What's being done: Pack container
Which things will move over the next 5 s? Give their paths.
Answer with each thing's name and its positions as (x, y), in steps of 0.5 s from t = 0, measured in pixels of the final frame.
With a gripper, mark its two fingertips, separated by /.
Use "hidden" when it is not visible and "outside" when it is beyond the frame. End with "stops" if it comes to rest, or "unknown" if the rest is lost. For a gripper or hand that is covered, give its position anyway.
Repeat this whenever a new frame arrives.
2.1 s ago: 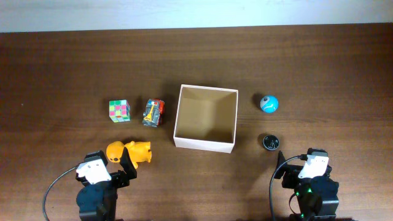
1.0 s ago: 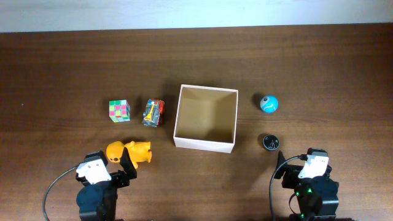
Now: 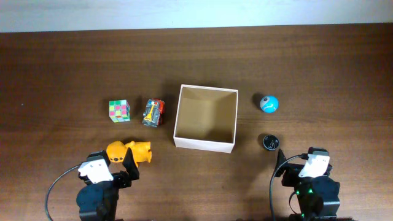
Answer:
red and grey toy truck: (154, 113) (154, 113) (154, 113) (154, 113) (154, 113) (154, 113) (160, 111) (178, 105) (195, 100) (208, 101) (214, 114)
robot's left gripper: (99, 156)/(129, 150) (114, 151)/(142, 151) (102, 131)/(134, 131) (107, 84)/(136, 78) (116, 99)/(143, 93) (141, 111)/(165, 113) (146, 112)/(161, 114) (146, 98)/(160, 101) (163, 80)/(178, 82) (210, 110)/(224, 112) (207, 116)/(229, 119)
robot's right gripper: (280, 150)/(311, 153) (264, 150)/(289, 149) (270, 132)/(298, 132) (272, 80)/(301, 86) (291, 96)/(317, 109) (294, 98)/(321, 112) (295, 98)/(322, 112) (294, 101)/(321, 115) stops

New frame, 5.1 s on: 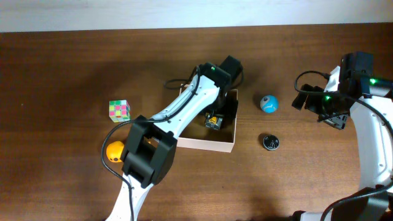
robot's left gripper: (207, 115)/(230, 118) (203, 107)/(207, 108) (200, 115)/(203, 115) (211, 117)/(214, 118) (163, 87)/(185, 89) (106, 99)/(128, 95) (113, 108)/(132, 106) (113, 107)/(131, 106) (107, 108)/(124, 108) (110, 112)/(127, 112) (120, 112)/(139, 112)

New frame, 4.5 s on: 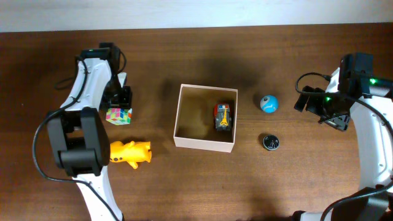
multicoloured puzzle cube: (119, 114) (123, 115) (128, 116) (132, 115) (138, 97) hidden (193, 106) stops
robot's left gripper: (110, 112)/(128, 112) (119, 111)/(139, 111) (118, 112)/(140, 109) (125, 119)/(141, 116) (140, 81)/(159, 80) (188, 93)/(206, 97) (185, 103)/(203, 106) (187, 98)/(202, 100) (162, 83)/(188, 88) (109, 129)/(145, 127) (123, 158)/(153, 153)

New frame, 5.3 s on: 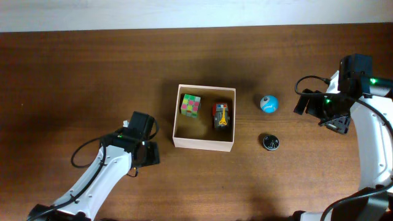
orange toy figure: hidden hidden (152, 86) hidden hidden (207, 121) stops
robot's left gripper: (128, 162)/(152, 157) (140, 145)/(141, 145) (164, 94)/(165, 94) (207, 124)/(208, 124) (202, 133)/(214, 133) (202, 105)/(214, 106) (206, 113)/(215, 115) (206, 108)/(218, 113) (237, 78)/(252, 85) (202, 81)/(221, 87) (123, 79)/(156, 79)
robot's right gripper: (296, 110)/(324, 124) (296, 111)/(324, 125) (296, 111)/(324, 125) (296, 111)/(324, 125) (296, 111)/(324, 125) (296, 112)/(324, 125) (295, 112)/(324, 126) (295, 113)/(324, 126) (296, 111)/(324, 124) (280, 98)/(309, 104) (258, 105)/(281, 107)

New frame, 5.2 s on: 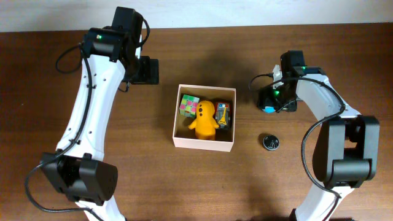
blue ball: (269, 104) (270, 101) (271, 98) hidden (212, 99) (212, 99) (212, 98) (210, 100) (209, 101) (209, 101) (213, 101)
robot's right gripper: (258, 106)/(277, 107) (262, 105)/(274, 106) (265, 98)/(276, 99) (219, 91)/(230, 88) (208, 100)/(218, 97) (203, 103)/(220, 97) (212, 89)/(212, 89) (210, 98)/(211, 98) (208, 100)/(209, 100) (204, 102)/(209, 101) (210, 85)/(228, 80)

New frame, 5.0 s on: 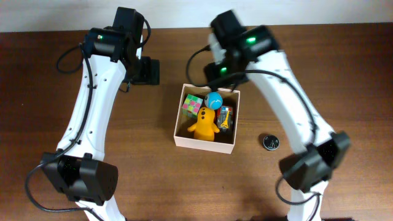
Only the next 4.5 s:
robot's right gripper: (210, 85)/(228, 80) (266, 97)/(289, 100) (259, 137)/(279, 140) (261, 146)/(275, 149) (263, 108)/(284, 111) (258, 139)/(279, 142) (258, 142)/(276, 146) (262, 144)/(275, 146) (253, 108)/(267, 109) (192, 116)/(207, 112)

